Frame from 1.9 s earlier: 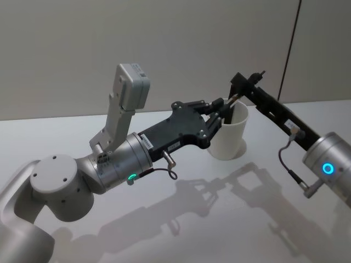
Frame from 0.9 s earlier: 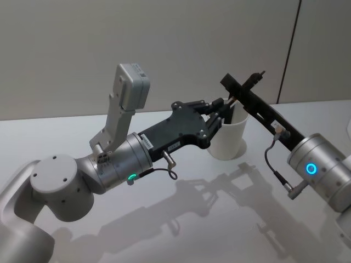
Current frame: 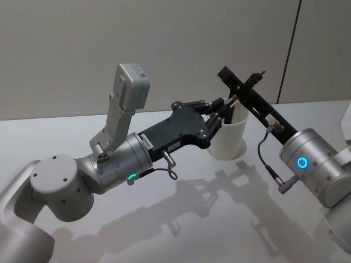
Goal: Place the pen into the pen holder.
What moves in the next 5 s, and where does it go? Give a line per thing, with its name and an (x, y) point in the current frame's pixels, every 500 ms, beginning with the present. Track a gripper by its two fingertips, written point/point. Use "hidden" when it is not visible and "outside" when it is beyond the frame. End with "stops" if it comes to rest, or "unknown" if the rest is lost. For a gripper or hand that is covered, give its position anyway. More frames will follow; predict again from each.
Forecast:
black pen with gold and silver bands: (235, 98) (235, 98) (235, 98) (235, 98) (235, 98) (235, 98) (234, 98) (234, 98) (235, 98) (251, 92) (265, 81)
robot's left gripper: (223, 104)/(227, 108) (223, 104)/(227, 108) (223, 104)/(227, 108) (223, 104)/(227, 108) (223, 104)/(227, 108) (223, 104)/(227, 108) (223, 104)/(227, 108) (220, 99)/(234, 112) (214, 93)/(240, 119) stops
robot's right gripper: (224, 69)/(246, 87) (228, 69)/(250, 87) (234, 70)/(256, 89) (235, 68)/(257, 87) (237, 67)/(253, 82) (242, 72)/(249, 78) (244, 74)/(248, 77) (244, 74)/(248, 77) (245, 74)/(248, 77) (263, 67)/(266, 69) (277, 54)/(281, 55)

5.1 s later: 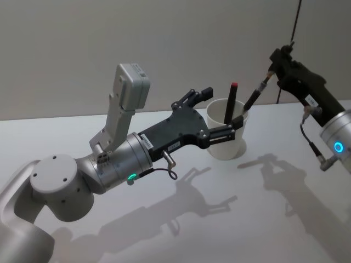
black pen with gold and silver bands: (267, 78) (257, 76) (244, 80) (234, 94) (231, 110) (235, 119) (236, 121) stops
robot's left gripper: (213, 93)/(241, 120) (213, 93)/(241, 120) (213, 93)/(241, 120) (213, 93)/(241, 120) (213, 93)/(241, 120) (213, 93)/(241, 120) (213, 93)/(241, 120) (212, 93)/(240, 119) (194, 93)/(224, 117) (172, 93)/(205, 114) (149, 93)/(184, 111)
robot's right gripper: (277, 52)/(281, 53) (263, 50)/(267, 50) (246, 55)/(250, 54) (234, 66)/(239, 65) (224, 72)/(238, 68) (216, 75)/(243, 66) (225, 74)/(256, 66) (234, 78)/(266, 70) (248, 96)/(283, 87) (265, 116)/(302, 105) (270, 121)/(307, 110)

